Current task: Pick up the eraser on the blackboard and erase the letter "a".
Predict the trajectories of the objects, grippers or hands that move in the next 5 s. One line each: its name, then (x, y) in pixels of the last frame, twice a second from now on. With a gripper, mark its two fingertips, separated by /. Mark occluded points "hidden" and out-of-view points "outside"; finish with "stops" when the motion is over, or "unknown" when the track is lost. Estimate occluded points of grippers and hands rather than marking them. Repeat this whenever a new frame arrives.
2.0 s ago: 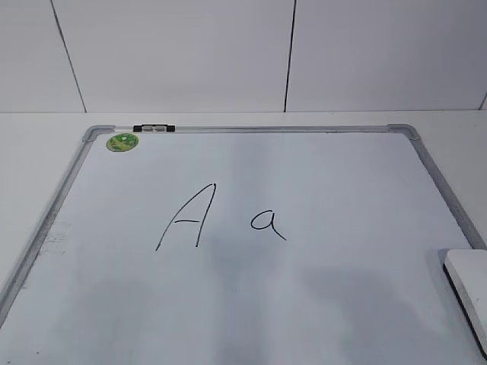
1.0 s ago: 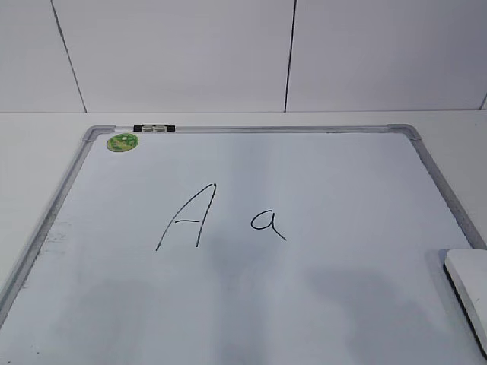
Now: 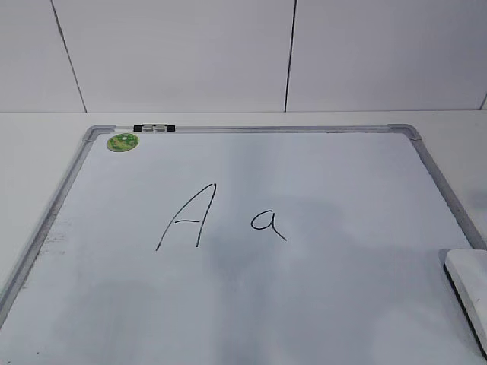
robot's right gripper: outside outside outside outside outside (483, 309)/outside (484, 308)/outside (479, 310)/outside stops

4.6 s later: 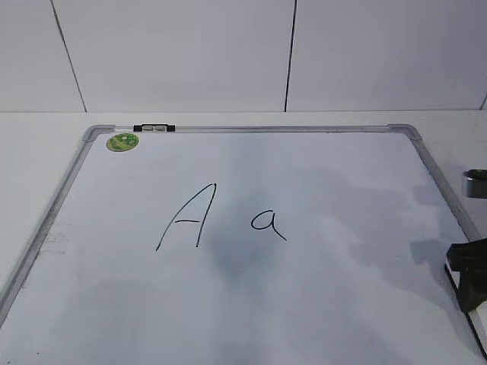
white board eraser: (485, 303) (485, 303) (485, 303) (483, 295) (473, 277) (453, 245) (429, 210) (419, 201) (413, 203) stops
robot's left gripper: outside outside outside outside outside outside outside outside outside (44, 100)/(64, 96) (55, 173)/(75, 170)
robot's right gripper: (479, 315)/outside (479, 314)/outside (479, 313)/outside (479, 313)/outside (463, 284)/outside (437, 258)/outside (399, 201)/(447, 192) (388, 203)/(435, 197) stops

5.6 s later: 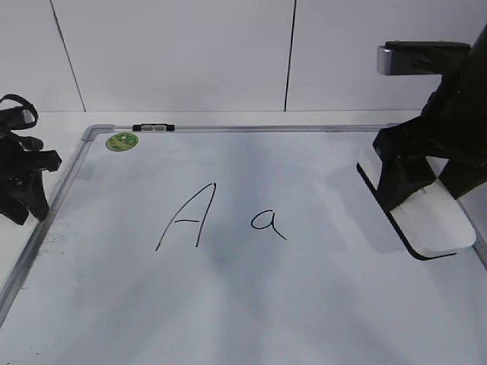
white board eraser: (416, 202) (415, 205) (410, 214) (394, 218) (336, 200) (323, 212) (309, 223) (303, 222) (302, 213) (300, 203) (333, 151)
robot's left gripper: (63, 197)/(82, 195) (65, 206)/(83, 203) (75, 204)/(78, 203) (75, 204)/(78, 203) (75, 204)/(78, 203) (75, 203)/(78, 203) (77, 203)/(80, 202) stops
robot's right gripper: (388, 204)/(435, 196) (389, 204)/(435, 196) (389, 204)/(435, 196) (372, 223)/(416, 214) (315, 200)/(353, 189) (292, 233)/(326, 216) (283, 233)/(317, 216) (268, 243)/(301, 223) (265, 245)/(298, 225) (292, 224)/(326, 210) (288, 133)/(327, 123)

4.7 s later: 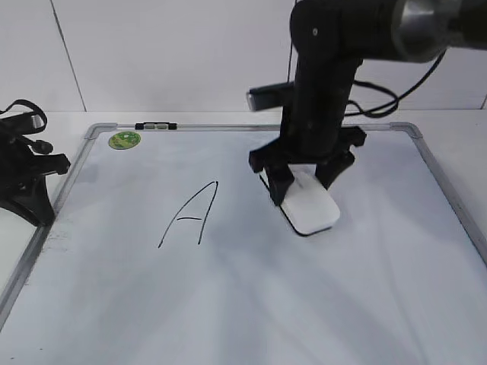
white board eraser: (300, 199) (360, 113) (420, 27) (484, 55) (485, 127) (468, 172) (445, 182) (442, 193) (441, 195) (438, 202) (438, 202)
robot's right gripper: (279, 201)/(314, 189) (306, 78)/(350, 70) (385, 11)/(443, 1) outside (476, 122)/outside (447, 173)/outside (422, 185)/(464, 185) (420, 193)/(461, 193) (420, 194)/(461, 193) (417, 204)/(457, 203) (412, 206)/(461, 206)

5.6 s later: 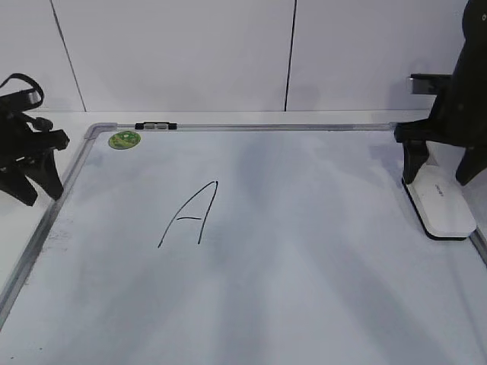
robot's left gripper: (74, 179)/(98, 175) (56, 82)/(84, 77) outside outside outside outside outside outside outside outside outside
robot's right gripper: (410, 180)/(459, 180) (446, 96)/outside outside outside outside outside outside outside outside outside outside

